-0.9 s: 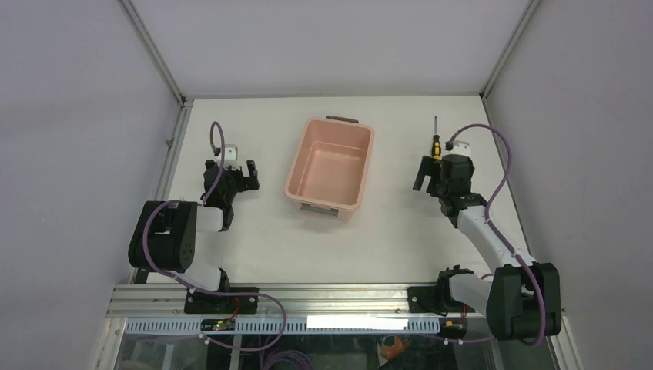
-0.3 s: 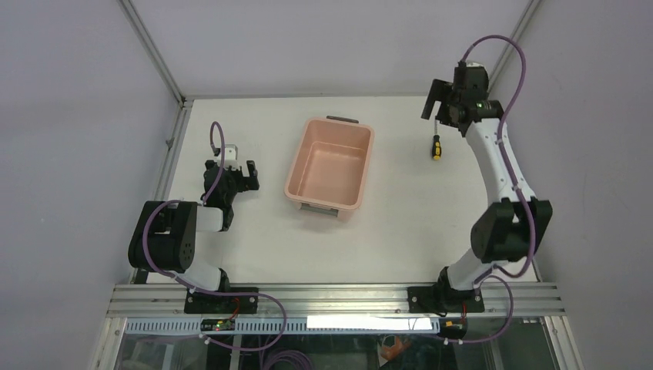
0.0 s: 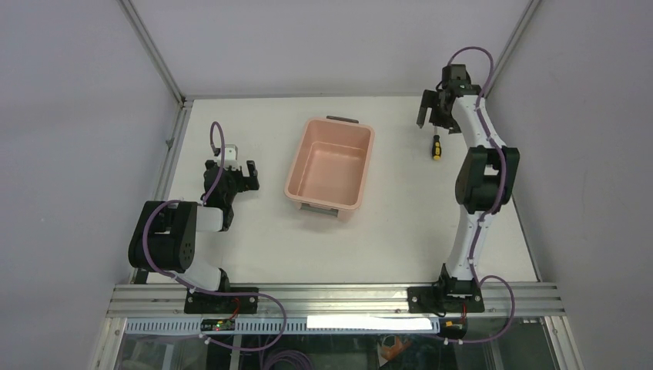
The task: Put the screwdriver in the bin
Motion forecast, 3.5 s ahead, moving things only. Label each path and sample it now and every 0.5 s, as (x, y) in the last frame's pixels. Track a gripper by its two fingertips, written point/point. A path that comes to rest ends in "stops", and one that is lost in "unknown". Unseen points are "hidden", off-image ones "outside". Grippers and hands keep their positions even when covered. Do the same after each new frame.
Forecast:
black and yellow screwdriver: (436, 140) (438, 140) (432, 128) (366, 117) (336, 172) (329, 182) stops
right gripper: (419, 127)/(452, 133) (433, 149)/(443, 149) (427, 137)/(437, 138) (363, 133)/(374, 133) (334, 180)/(344, 178) (319, 186)/(345, 181) (373, 166)/(407, 169) (435, 145)/(475, 157)

